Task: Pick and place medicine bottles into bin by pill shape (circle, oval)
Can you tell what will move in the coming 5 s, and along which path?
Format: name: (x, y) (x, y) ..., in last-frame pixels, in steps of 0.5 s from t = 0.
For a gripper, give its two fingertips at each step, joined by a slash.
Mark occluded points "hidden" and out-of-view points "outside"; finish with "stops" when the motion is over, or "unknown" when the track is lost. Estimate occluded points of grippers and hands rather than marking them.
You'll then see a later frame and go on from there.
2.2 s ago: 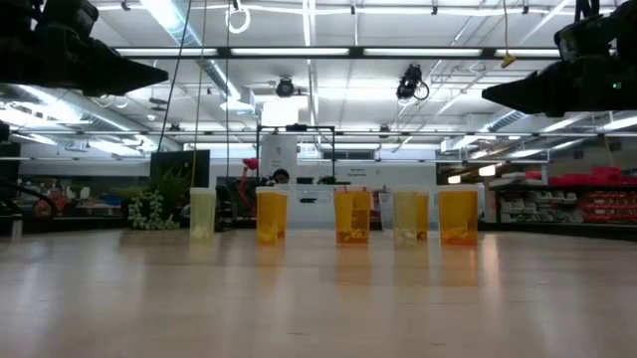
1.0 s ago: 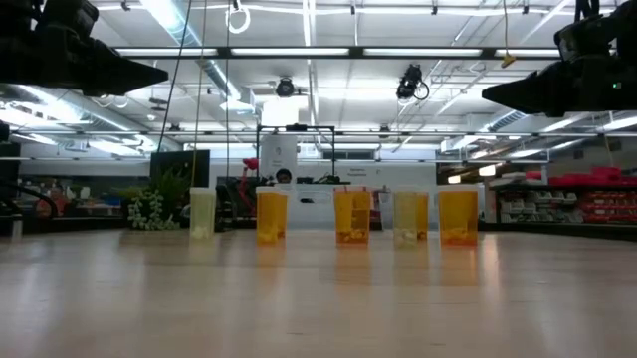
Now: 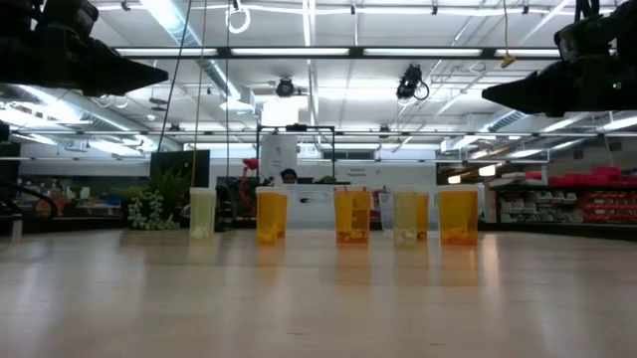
robot's right gripper: (485, 95)/(480, 98) (485, 95)/(480, 98) (485, 95)/(480, 98) (485, 95)/(480, 97) (485, 93)/(480, 99) (485, 78)/(480, 89) (487, 74)/(481, 89) (484, 79)/(479, 96) (476, 96)/(473, 113) (477, 90)/(474, 108) (483, 73)/(478, 92)

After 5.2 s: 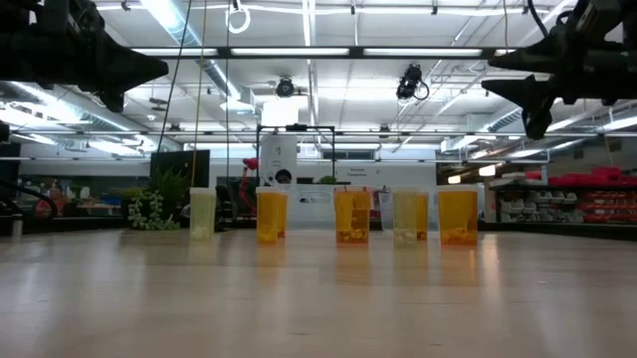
robot's right gripper: (486, 67)/(480, 87) (482, 57)/(475, 79) (477, 51)/(469, 73) outside/(442, 23) outside outside outside outside outside outside/(412, 4) outside

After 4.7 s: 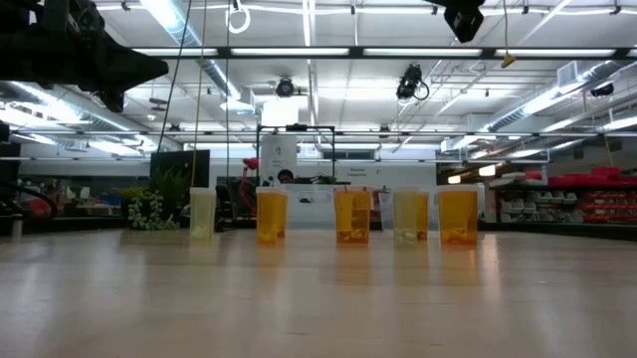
robot's right gripper: outside outside outside outside/(432, 1) (432, 81)/(430, 92) (454, 149)/(462, 154) (455, 144)/(464, 146) (488, 142)/(498, 141) (516, 175)/(527, 173) (508, 179)/(520, 179) (492, 184)/(506, 184)

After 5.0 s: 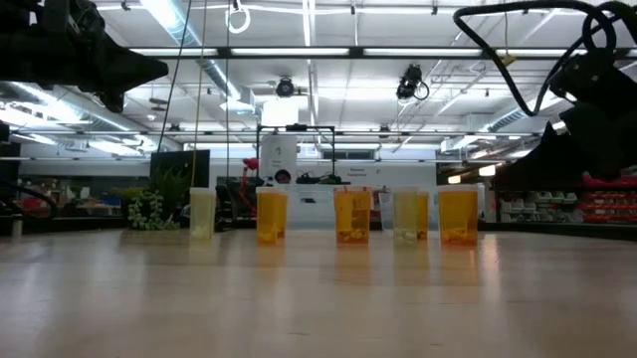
amber pill bottle with white cap: (458, 216) (458, 216) (458, 216) (458, 216) (458, 216) (458, 216) (458, 216) (458, 216) (457, 211) (454, 179) (447, 138)
robot's right gripper: (492, 184)/(506, 184) (481, 204)/(499, 203) (465, 205)/(486, 206) (457, 208)/(478, 210) (444, 214)/(466, 215) (441, 222)/(460, 221) (444, 223)/(459, 221) (445, 223)/(458, 221) (445, 223)/(458, 221) (440, 185)/(451, 187) (436, 141)/(446, 145)

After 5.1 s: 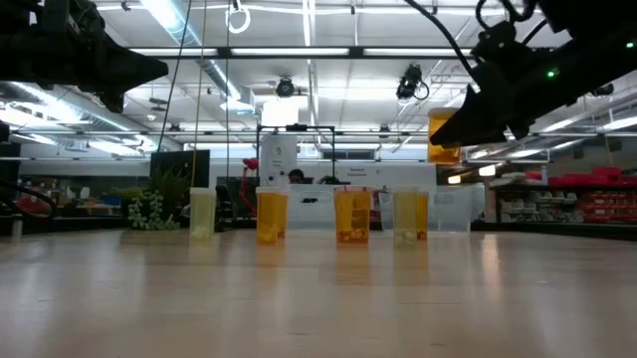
amber pill bottle with white cap: (444, 136) (427, 152) (411, 141) (398, 157) (399, 172) (400, 187) (403, 196) (405, 202) (402, 198) (400, 190) (404, 203)
robot's right gripper: (432, 144)/(442, 147) (416, 159)/(427, 160) (401, 149)/(413, 151) (390, 167)/(402, 165) (392, 187)/(405, 186) (386, 193)/(399, 191) (392, 203)/(405, 202) (399, 212)/(413, 210) (394, 207)/(408, 205) (388, 201)/(400, 198) (389, 205)/(402, 203)

